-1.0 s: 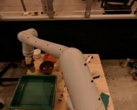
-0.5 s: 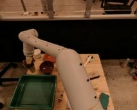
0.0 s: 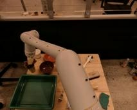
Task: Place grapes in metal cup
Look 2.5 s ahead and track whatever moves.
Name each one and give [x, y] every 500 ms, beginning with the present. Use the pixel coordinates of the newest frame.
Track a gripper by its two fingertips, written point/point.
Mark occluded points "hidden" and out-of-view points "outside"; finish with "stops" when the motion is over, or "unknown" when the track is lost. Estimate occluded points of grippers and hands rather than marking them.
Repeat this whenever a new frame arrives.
bunch of red grapes: [30, 64] [30, 64] [30, 64] [30, 64] [30, 64] [32, 67]
robot's right gripper: [28, 63]/[28, 62] [28, 63]/[28, 63] [28, 64]/[28, 63] [29, 64]/[28, 62] [30, 67]/[28, 59] [30, 68]/[28, 58]

